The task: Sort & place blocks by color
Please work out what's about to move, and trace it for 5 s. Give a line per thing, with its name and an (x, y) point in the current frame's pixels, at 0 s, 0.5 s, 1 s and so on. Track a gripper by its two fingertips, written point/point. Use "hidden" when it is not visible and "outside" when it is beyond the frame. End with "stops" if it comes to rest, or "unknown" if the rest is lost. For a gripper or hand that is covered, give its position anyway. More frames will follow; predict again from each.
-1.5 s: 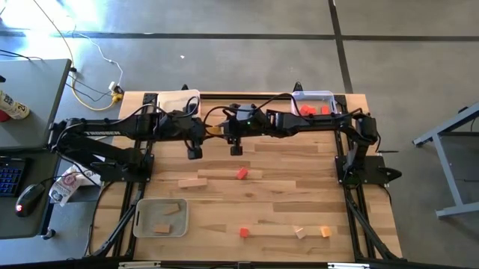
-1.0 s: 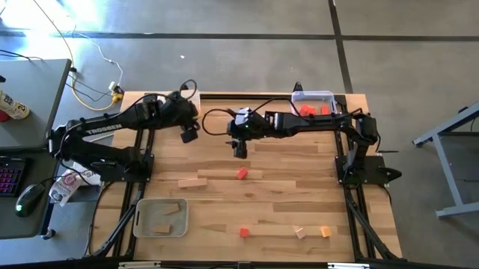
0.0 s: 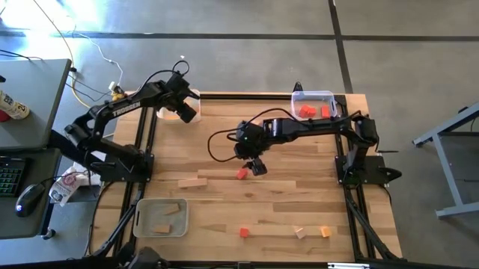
robot's left gripper: (180, 105)/(184, 109) (177, 104)/(183, 109) (178, 103)/(185, 109) (184, 104)/(191, 111) (194, 116)/(199, 124) (196, 120)/(200, 128) (196, 121)/(201, 129) (197, 121)/(201, 129) (197, 121)/(201, 129) (200, 130)/(203, 139) (201, 145)/(202, 155)
robot's right gripper: (243, 168)/(239, 157) (246, 177)/(240, 167) (246, 179)/(240, 169) (245, 179)/(239, 169) (244, 174)/(242, 170) (246, 172)/(244, 168) (253, 161)/(252, 156) (270, 147)/(270, 142) (292, 128)/(294, 124) (303, 106)/(307, 103) (309, 106)/(314, 104)

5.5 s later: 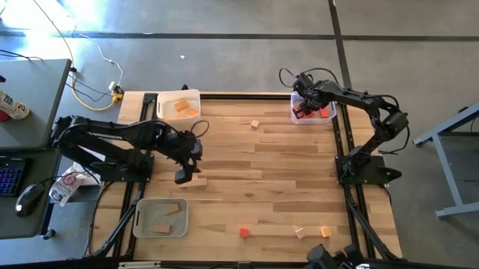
robot's left gripper: (200, 161)/(200, 171) (199, 169)/(199, 179) (199, 175)/(199, 185) (200, 176)/(200, 186) (200, 178)/(200, 187) (201, 180)/(200, 184) (201, 174)/(201, 179) (193, 175)/(192, 180) (180, 195)/(179, 200) (169, 210)/(169, 216) (166, 214)/(166, 220)
robot's right gripper: (308, 109)/(314, 106) (308, 111)/(315, 107) (307, 106)/(314, 102) (303, 107)/(310, 103) (303, 108)/(310, 103) (303, 108)/(310, 104) (300, 110)/(306, 106) (291, 126)/(297, 120) (292, 140)/(298, 134) (293, 158)/(298, 153) (303, 176)/(308, 170)

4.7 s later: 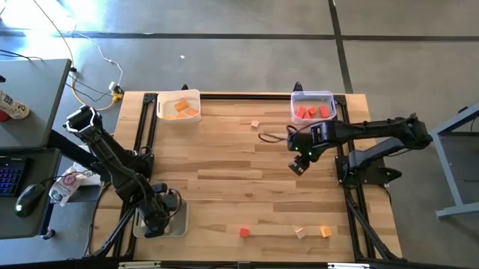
robot's left gripper: (167, 215)/(167, 221) (167, 212)/(166, 219) (166, 213)/(165, 222) (192, 189)/(187, 199) (206, 157)/(204, 168) (211, 150)/(210, 161) (215, 143)/(214, 155) (216, 138)/(216, 149) (217, 136)/(217, 146) (226, 139)/(227, 148) (231, 135)/(231, 142)
robot's right gripper: (299, 165)/(305, 160) (306, 183)/(311, 176) (313, 193)/(318, 185) (319, 205)/(329, 198) (320, 223)/(331, 219) (321, 229)/(332, 226) (321, 234)/(330, 232) (317, 229)/(321, 228) (301, 212)/(305, 209) (279, 180)/(283, 176) (263, 157)/(265, 152)

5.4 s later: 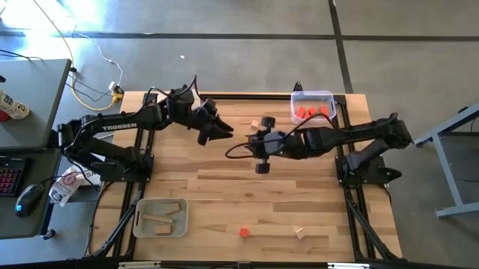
orange cube: hidden hidden (235, 131) (234, 129) (232, 124) (221, 113) (207, 101) hidden hidden hidden hidden
robot's left gripper: (233, 131)/(233, 136) (234, 131)/(233, 135) (235, 129)/(233, 133) (235, 129)/(234, 132) (234, 126)/(233, 130) (223, 111)/(225, 115) (193, 95)/(197, 99) (184, 95)/(188, 98) (183, 98)/(187, 101) stops
robot's right gripper: (246, 145)/(247, 139) (239, 139)/(239, 133) (236, 134)/(236, 127) (235, 131)/(235, 125) (236, 132)/(237, 120) (243, 123)/(246, 111) (245, 111)/(249, 100) (246, 108)/(251, 99) (249, 113)/(254, 105) (252, 120)/(257, 112) (253, 123)/(257, 115)

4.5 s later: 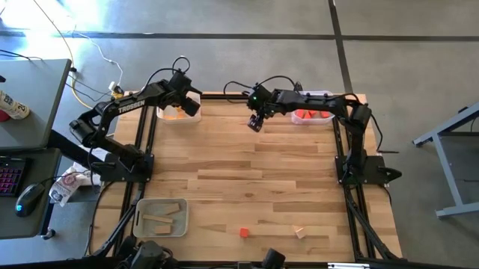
robot's left gripper: (181, 98)/(187, 102) (183, 97)/(190, 102) (198, 100)/(203, 106) (202, 106)/(206, 113) (202, 106)/(206, 113) (203, 109)/(208, 115) (209, 111)/(214, 117) (215, 115)/(219, 121) (218, 118)/(223, 124) (223, 118)/(227, 123) (225, 120)/(225, 121)
robot's right gripper: (252, 120)/(257, 112) (253, 123)/(257, 115) (253, 127)/(258, 119) (255, 128)/(258, 122) (255, 131)/(257, 127) (249, 134)/(250, 130) (238, 135)/(239, 130) (230, 129)/(230, 124) (224, 125)/(225, 120) stops

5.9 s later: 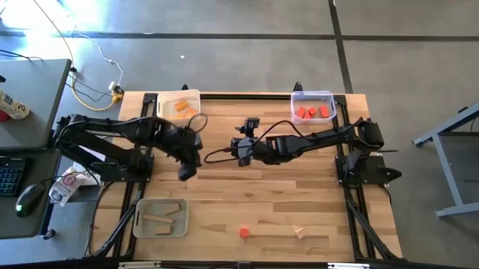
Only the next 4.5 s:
robot's left gripper: (200, 161)/(201, 163) (184, 189)/(184, 191) (174, 203)/(175, 204) (171, 208)/(171, 210) (170, 207)/(171, 212) stops
robot's right gripper: (233, 138)/(235, 128) (237, 168)/(237, 156) (242, 197)/(242, 186) (252, 210)/(252, 199) (249, 221)/(249, 209) (246, 229)/(245, 217) (244, 236)/(242, 224) (242, 238)/(241, 225) (243, 240)/(242, 227) (244, 236)/(243, 231)

